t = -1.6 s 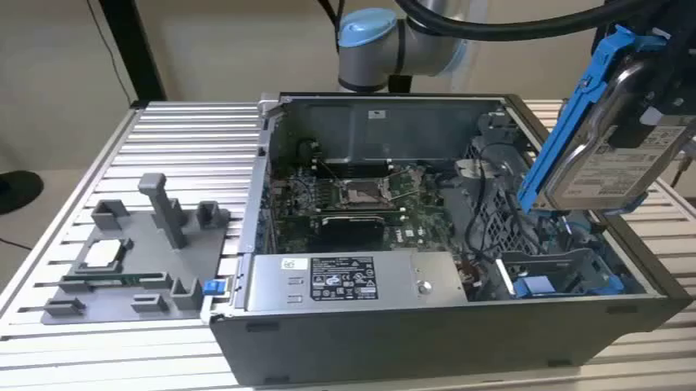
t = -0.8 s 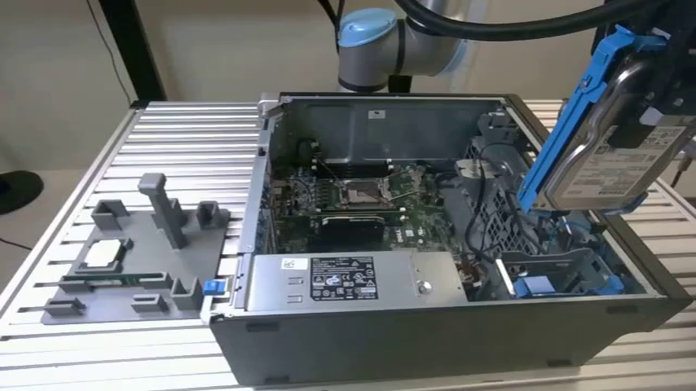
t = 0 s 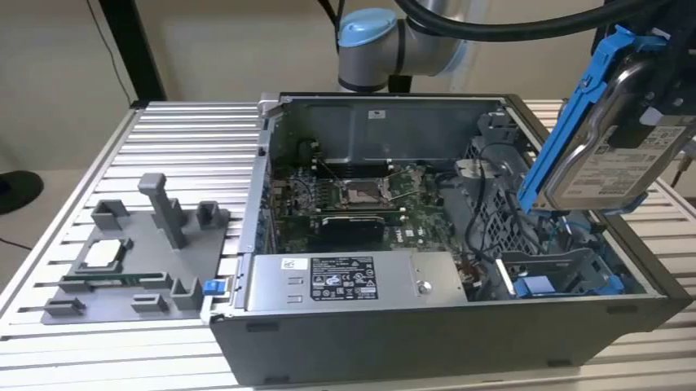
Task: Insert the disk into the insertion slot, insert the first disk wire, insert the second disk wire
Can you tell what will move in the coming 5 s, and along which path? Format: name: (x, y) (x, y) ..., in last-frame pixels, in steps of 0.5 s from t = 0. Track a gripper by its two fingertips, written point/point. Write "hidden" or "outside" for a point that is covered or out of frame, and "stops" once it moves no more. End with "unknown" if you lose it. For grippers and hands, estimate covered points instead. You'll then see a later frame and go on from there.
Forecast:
hard disk in blue caddy: (622, 129) (625, 133) (628, 137) (631, 142) (634, 148) (637, 153) (638, 159) (638, 163) (636, 168) (635, 170) (633, 172)
gripper: (610, 133)/(610, 133) (610, 133)/(610, 133) (615, 139)/(615, 139) (619, 144)/(619, 144) (621, 149)/(621, 149) (622, 154)/(622, 154) (623, 159)/(623, 159) (622, 164)/(622, 164) (621, 168)/(621, 168) (619, 172)/(619, 172) (618, 173)/(618, 173)

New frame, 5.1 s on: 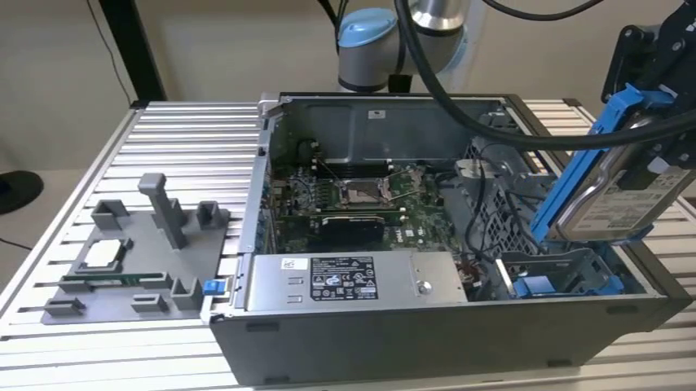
hard disk in blue caddy: (633, 173) (631, 174) (629, 177) (626, 180) (622, 186) (617, 193) (612, 199) (608, 205) (604, 208) (601, 209) (598, 211)
gripper: (618, 173)/(618, 173) (617, 174)/(617, 174) (614, 177)/(614, 177) (612, 181)/(612, 181) (607, 188)/(607, 188) (601, 195)/(601, 195) (597, 201)/(597, 201) (594, 204)/(594, 204) (594, 205)/(594, 205) (592, 208)/(592, 208) (585, 210)/(585, 210)

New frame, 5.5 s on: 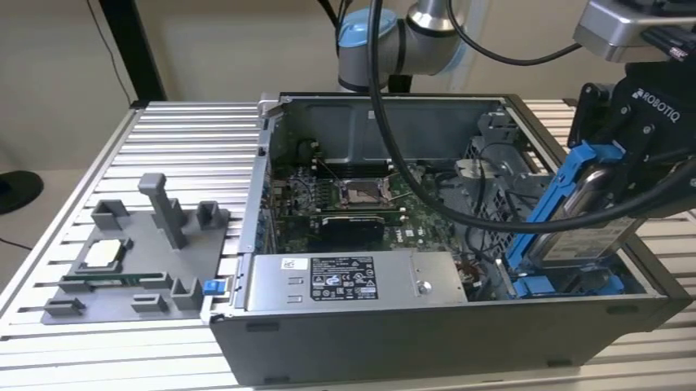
hard disk in blue caddy: (595, 213) (590, 219) (586, 224) (582, 229) (577, 236) (545, 278) (532, 294) stops
gripper: (582, 211)/(582, 211) (577, 215)/(577, 215) (572, 220)/(572, 220) (568, 226)/(568, 226) (564, 231)/(564, 231) (550, 192)/(597, 258) (551, 190)/(598, 257) (555, 183)/(605, 250) (559, 177)/(609, 244) (554, 170)/(602, 234) (550, 167)/(598, 228)

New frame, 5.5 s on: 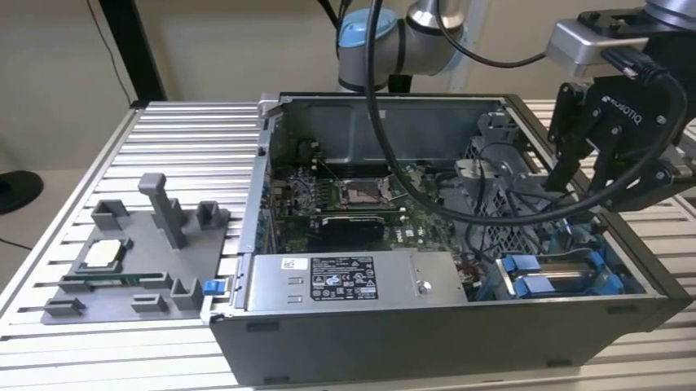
gripper: (548, 167)/(597, 227) (548, 168)/(598, 227) (545, 167)/(596, 225) (544, 167)/(594, 225) (544, 167)/(594, 225) (545, 167)/(596, 225) (545, 167)/(596, 225) (544, 167)/(595, 225) (544, 167)/(595, 225) (544, 167)/(595, 225) (561, 203)/(561, 203)

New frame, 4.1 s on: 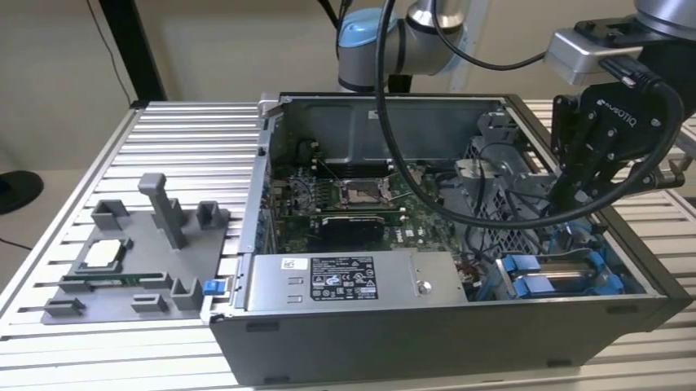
gripper: (544, 167)/(595, 225) (544, 167)/(595, 225) (561, 203)/(561, 203) (561, 203)/(561, 203) (561, 203)/(561, 203) (561, 203)/(561, 203) (568, 203)/(568, 203) (578, 205)/(578, 205) stops

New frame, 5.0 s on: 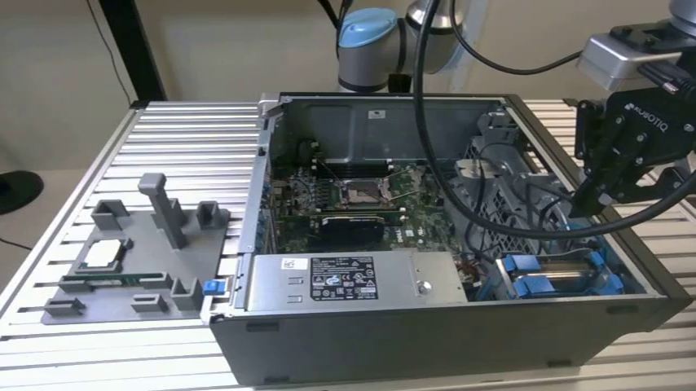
gripper: (583, 206)/(583, 206) (586, 209)/(586, 209) (592, 217)/(592, 217) (598, 224)/(598, 224) (596, 229)/(596, 229) (591, 233)/(591, 233) (588, 237)/(588, 237) (587, 238)/(587, 238) stops

